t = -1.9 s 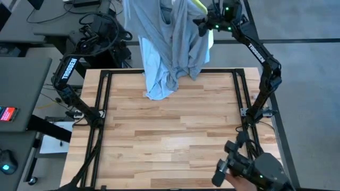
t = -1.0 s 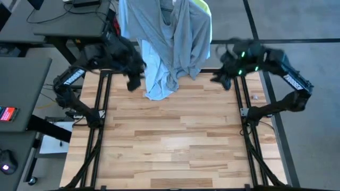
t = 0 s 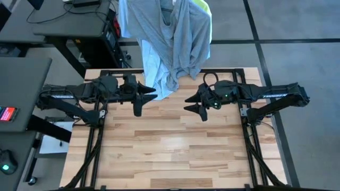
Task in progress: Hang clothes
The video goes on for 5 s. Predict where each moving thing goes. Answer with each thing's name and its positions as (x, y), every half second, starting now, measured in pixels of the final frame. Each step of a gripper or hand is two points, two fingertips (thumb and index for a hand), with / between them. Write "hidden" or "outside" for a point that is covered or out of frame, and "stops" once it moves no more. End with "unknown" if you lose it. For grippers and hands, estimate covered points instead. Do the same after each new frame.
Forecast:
grey T-shirt: (173, 34) (173, 34) (173, 34) (173, 34) (173, 34) (173, 34) (173, 34) (173, 34) (173, 34) (179, 35) (187, 35)
light blue collared shirt: (164, 41) (164, 41) (164, 41) (164, 41) (164, 41) (164, 41) (164, 41) (164, 41) (164, 41) (169, 38) (174, 37)
neon yellow T-shirt: (169, 25) (169, 25) (169, 25) (169, 25) (169, 25) (169, 25) (169, 25) (169, 25) (169, 25) (175, 25) (179, 24)
dark grey hanger: (167, 12) (167, 12) (167, 12) (167, 12) (167, 12) (167, 12) (167, 12) (166, 12) (166, 12) hidden (179, 2)
human hand: outside outside outside outside outside outside outside outside (226, 169)/(246, 150) (235, 173)/(255, 155) (243, 179)/(261, 161)
robot's left gripper: (156, 89)/(157, 94) (155, 84)/(156, 90) (147, 87)/(148, 92) (144, 81)/(146, 87) stops
robot's right gripper: (184, 107)/(185, 101) (173, 96)/(175, 91) (167, 76)/(169, 72) (169, 67)/(171, 64) (173, 61)/(174, 56) (174, 56)/(177, 48) (204, 15)/(211, 9) (200, 16)/(206, 11) (196, 17)/(200, 14) (200, 14)/(200, 13) (209, 3)/(209, 2)

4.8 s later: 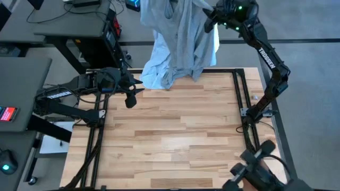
grey T-shirt: (182, 35) (194, 34) (197, 38) (191, 64) (181, 92) (180, 97) (180, 97) (176, 98) (184, 86) (194, 84) (198, 89)
light blue collared shirt: (174, 37) (175, 36) (171, 36) (166, 35) stops
neon yellow T-shirt: (179, 24) hidden (171, 25) stops
dark grey hanger: (175, 2) (184, 2) (184, 10) (178, 44) (167, 81) (165, 88) (165, 89) (160, 88) (150, 86) (145, 86) (137, 80)
robot's left gripper: (143, 83)/(144, 88) (143, 83)/(144, 88) (142, 81)/(144, 86) (140, 72)/(142, 78) (140, 75)/(141, 82) (146, 84)/(146, 91) (149, 89)/(149, 90) (143, 85)/(143, 86) (129, 87)/(129, 88) (132, 94)/(132, 95) (138, 78)/(138, 79)
robot's right gripper: (205, 8)/(205, 7) (213, 0)/outside (210, 11)/(211, 10) (199, 40)/(199, 39) (180, 75)/(180, 74) (176, 77)/(176, 76) (178, 83)/(179, 79) (180, 83)/(180, 83) (209, 58)/(209, 58) (229, 49)/(229, 49) (211, 65)/(211, 65)

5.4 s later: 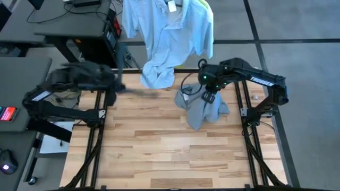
light blue collared shirt: (167, 35) (167, 35) (167, 35) (167, 35) (167, 35) (167, 35) (168, 35) (176, 35) (181, 43) (179, 61) (162, 82)
dark grey hanger: (126, 77) (134, 114) (132, 125) stops
dark grey hanger: (169, 7) (169, 7) (169, 7) (169, 7) (169, 7) (169, 7) (169, 4) hidden hidden (164, 46) (147, 78)
human hand: outside outside outside outside outside (224, 155)/(244, 136) (225, 154)/(240, 134) (242, 165)/(255, 143) outside outside outside
robot's left gripper: (127, 86)/(127, 87) (128, 121)/(128, 122) (129, 109)/(132, 112) (130, 84)/(133, 90) (134, 86)/(136, 91) (133, 83)/(136, 87) (130, 79)/(134, 83) (129, 78)/(133, 82) (129, 78)/(132, 82) (132, 60)/(134, 67) (131, 63)/(133, 70)
robot's right gripper: (208, 88)/(208, 88) (202, 97)/(202, 97) (200, 98)/(200, 98) (187, 82)/(190, 77) (200, 15)/(207, 9) (196, 10)/(202, 5) (193, 13)/(196, 10) (201, 3)/(201, 2) (212, 7)/(212, 6) (190, 43)/(190, 42) (168, 71)/(168, 71)

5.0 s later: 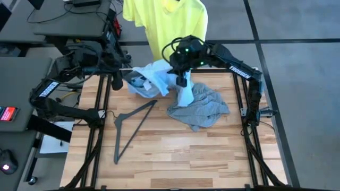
light blue collared shirt: (162, 82) (163, 82) (162, 81) (165, 78) (177, 76) (175, 82) (173, 84) (173, 85) (173, 91) (175, 91) (176, 91)
dark grey hanger: (147, 78) (149, 79) (146, 78) (138, 80) (134, 73) (130, 99) (125, 124) stops
robot's left gripper: (131, 63)/(133, 70) (135, 79)/(135, 85) (137, 79)/(137, 80) (128, 83)/(128, 84) (126, 83)/(126, 84) (120, 104)/(120, 104) (117, 125)/(118, 126) (124, 105)/(125, 108) (132, 96)/(133, 99) (129, 96)/(131, 99) (129, 96)/(130, 99)
robot's right gripper: (168, 71)/(168, 71) (167, 73)/(167, 72) (168, 77)/(169, 73) (186, 67)/(186, 67) (205, 48)/(205, 48) (191, 74)/(191, 74) (190, 78)/(190, 78) (192, 79)/(193, 76) (164, 75)/(167, 73) (182, 98)/(184, 94) (192, 96)/(194, 92)

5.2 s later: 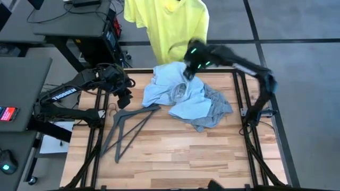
neon yellow T-shirt: (168, 25) (168, 25) (168, 25) (173, 25) (178, 25) (185, 26) (195, 28) (203, 40) (207, 58) (210, 77) (208, 83)
dark grey hanger: (170, 2) (170, 2) (170, 2) hidden hidden hidden hidden hidden hidden (197, 76) (193, 82)
human hand: outside (234, 179)/(247, 167) (222, 152)/(237, 141) (226, 152)/(240, 140) (230, 152)/(244, 140) (246, 165)/(258, 151) outside outside outside outside outside
robot's left gripper: (131, 94)/(132, 97) (132, 93)/(133, 96) (130, 94)/(131, 97) (129, 93)/(130, 96) (129, 93)/(130, 96) (129, 93)/(130, 96) (129, 93)/(130, 96) (132, 83)/(134, 87) (144, 75)/(145, 79) (164, 69)/(165, 75) (173, 72)/(173, 81)
robot's right gripper: (185, 72)/(187, 69) (202, 7)/(207, 4) (198, 0)/outside (193, 6)/(200, 3) (197, 1)/(198, 1) outside outside (233, 4)/(234, 3) (227, 24)/(227, 23) (219, 64)/(219, 62) (213, 69)/(213, 68)

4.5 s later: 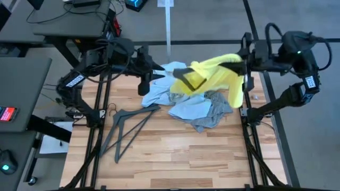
neon yellow T-shirt: (210, 77) (208, 83) (203, 85) (199, 87) (197, 89) (198, 88) (204, 84) (207, 81) (202, 88) (199, 91) (198, 92)
dark grey hanger: (197, 76) (193, 82) (190, 83) (185, 85) (181, 86) (179, 85) (174, 79) (167, 75) (149, 82) (135, 92) (130, 109)
robot's left gripper: (164, 69)/(165, 75) (173, 72)/(173, 81) (180, 74)/(180, 82) (180, 85)/(180, 86) (171, 86)/(171, 87) (168, 85)/(168, 86) (152, 82)/(152, 83) (164, 68)/(164, 69) (140, 81)/(140, 82) (125, 104)/(126, 104) (121, 109)/(121, 110)
robot's right gripper: (219, 64)/(219, 62) (213, 69)/(213, 68) (206, 71)/(206, 70) (202, 72)/(202, 69) (201, 80)/(202, 74) (207, 76)/(207, 76) (230, 54)/(230, 54) (222, 68)/(222, 68) (212, 75)/(212, 75) (209, 77)/(209, 77) (208, 78)/(208, 78)

